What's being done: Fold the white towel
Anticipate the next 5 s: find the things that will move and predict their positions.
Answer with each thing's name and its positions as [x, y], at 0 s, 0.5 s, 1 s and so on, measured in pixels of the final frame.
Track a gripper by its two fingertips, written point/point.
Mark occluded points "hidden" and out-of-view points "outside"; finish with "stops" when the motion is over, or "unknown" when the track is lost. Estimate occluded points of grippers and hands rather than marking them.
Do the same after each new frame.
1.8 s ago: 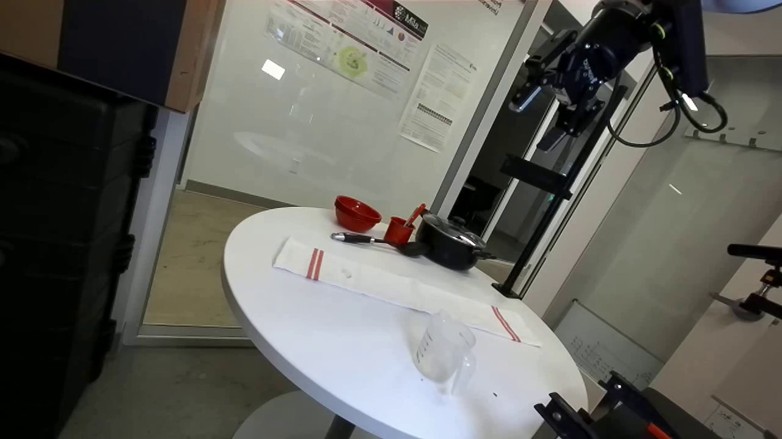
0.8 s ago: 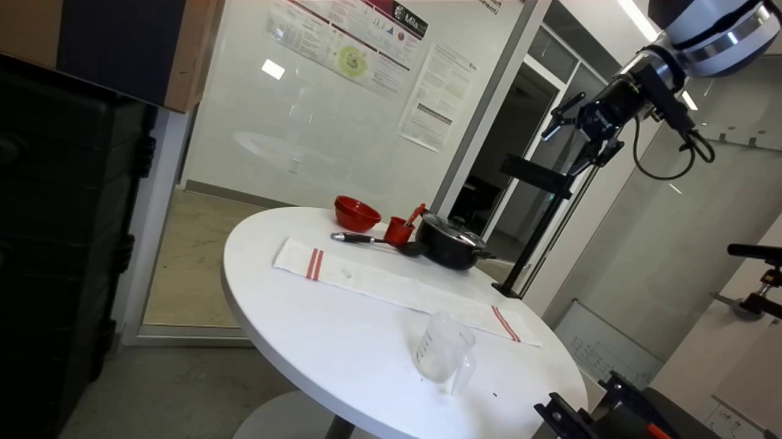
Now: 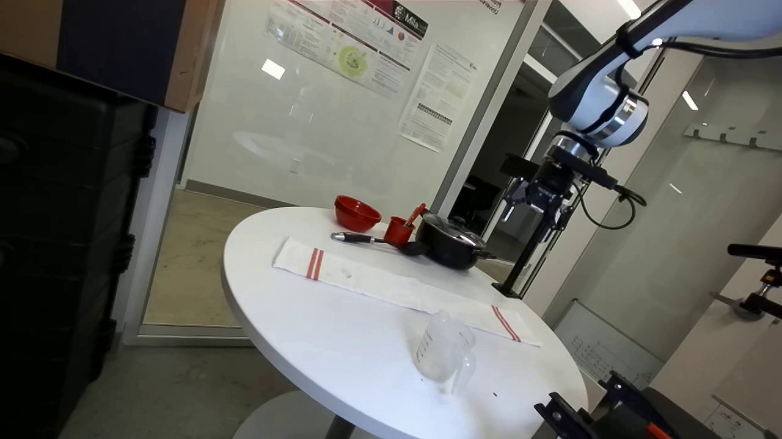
gripper: [539, 242]/[506, 223] [552, 283]/[515, 274] [545, 281]/[510, 274] [538, 286]/[503, 284] [565, 289]/[532, 285] [559, 297]/[527, 296] [550, 313]/[523, 312] [536, 317]/[512, 318] [532, 326]/[510, 321] [533, 331]/[512, 324] [526, 329]/[514, 325]

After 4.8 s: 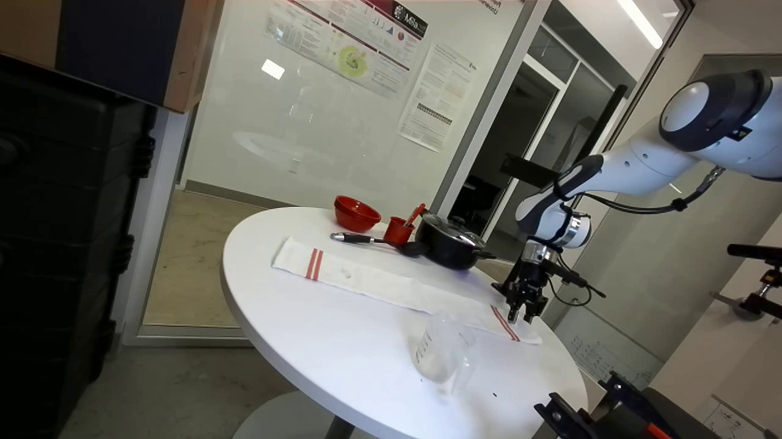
white towel with red stripes: [406, 291] [406, 291] [406, 291] [407, 291] [411, 291] [420, 292] [447, 296] [473, 298] [493, 297] [485, 289] [466, 278]
gripper: [527, 329]/[513, 325] [531, 330]/[513, 324] [533, 333]/[512, 325] [521, 331]/[513, 327] [516, 328]/[515, 327] [533, 310]/[532, 309] [548, 284]/[547, 283] [571, 269]/[570, 268] [587, 263]/[586, 261] [551, 229]/[549, 228] [504, 212]/[502, 211]

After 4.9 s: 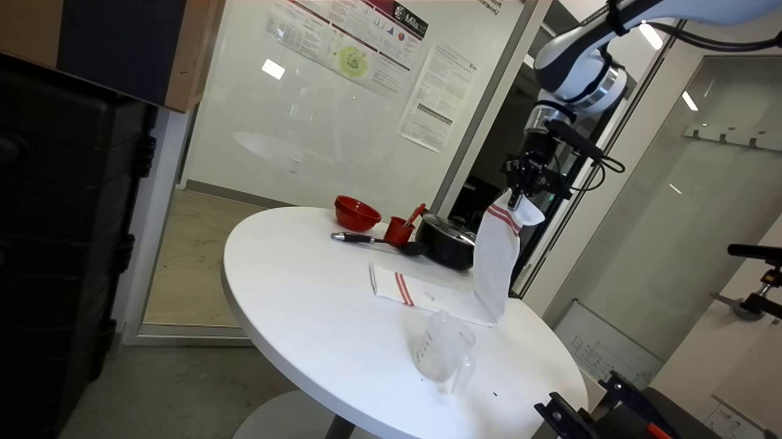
white towel with red stripes: [469, 278] [457, 277] [447, 276] [444, 276] [443, 276] [439, 275] [430, 272] [420, 270] [415, 269] [418, 271] [434, 275]
gripper: [516, 213]/[514, 212] [484, 219]/[482, 218] [479, 225]/[477, 224] [480, 214]/[478, 212] [486, 205]/[484, 203] [487, 200]/[486, 198] [473, 198]/[472, 197] [443, 188]/[442, 186] [442, 203]/[441, 202] [462, 216]/[460, 214] [494, 231]/[492, 230]

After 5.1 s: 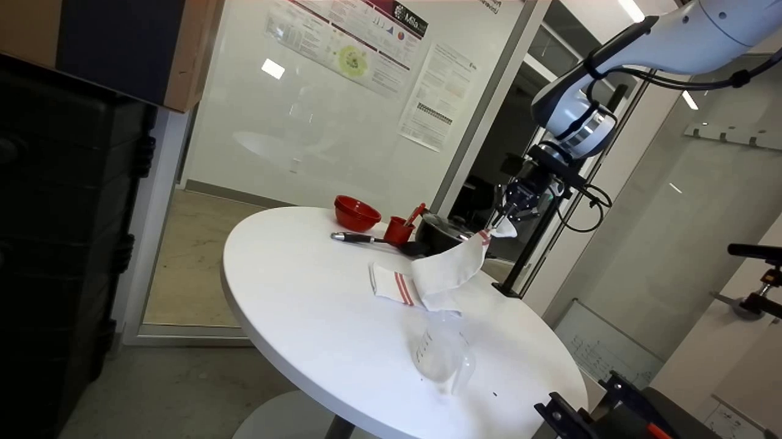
white towel with red stripes: [436, 276] [445, 282] [447, 286] [444, 281] [441, 277] [440, 280] [431, 283] [423, 284] [419, 285] [415, 286] [412, 285]
gripper: [497, 233]/[495, 232] [511, 251]/[509, 250] [509, 260]/[507, 259] [478, 234]/[477, 233] [471, 231]/[469, 231] [480, 241]/[478, 241] [455, 245]/[453, 245] [438, 239]/[435, 239] [433, 247]/[431, 247] [425, 251]/[423, 252] [420, 247]/[418, 247]

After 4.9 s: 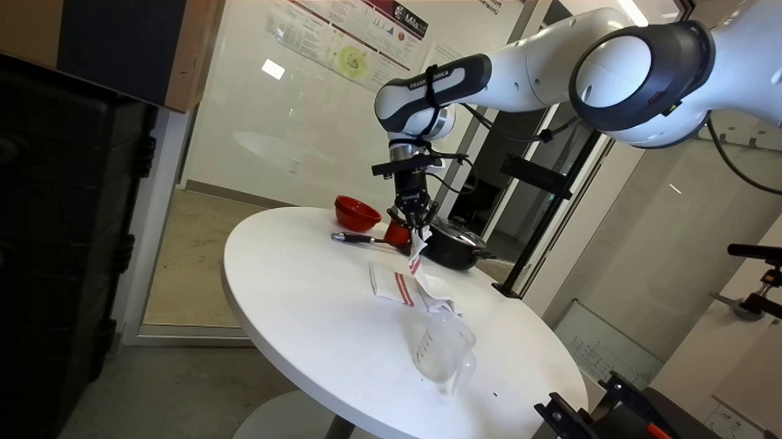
gripper: [420, 247]/[418, 247] [415, 254]/[413, 254] [414, 264]/[412, 264] [424, 265]/[422, 265] [443, 271]/[441, 272] [453, 285]/[451, 285] [465, 293]/[456, 294] [479, 286]/[452, 289] [481, 273]/[449, 275] [450, 258]/[416, 256] [416, 261]/[380, 258]

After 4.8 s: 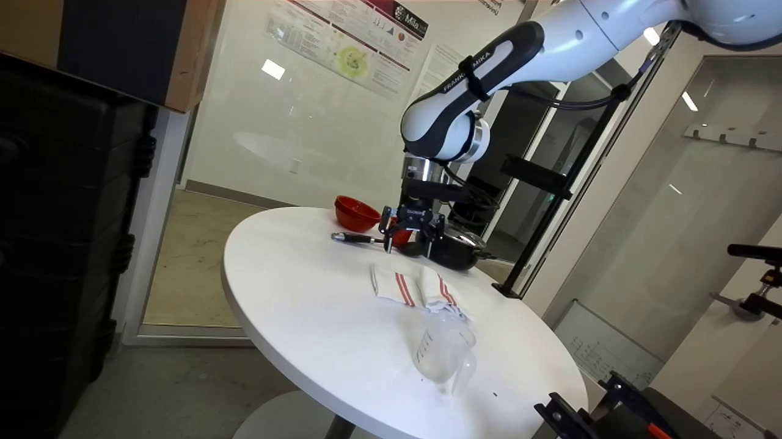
white towel with red stripes: [423, 293] [423, 293] [423, 293] [423, 293] [423, 293] [424, 293] [425, 293] [431, 294] [438, 296] [444, 298] [450, 302]
gripper: [426, 257]/[391, 254] [412, 267]/[377, 264] [415, 269]/[380, 268] [410, 274]/[374, 275] [404, 281]/[371, 284] [396, 285]/[379, 288] [388, 287]/[386, 287] [399, 278]/[397, 279] [426, 273]/[424, 273] [452, 281]/[450, 280] [470, 284]/[468, 284]

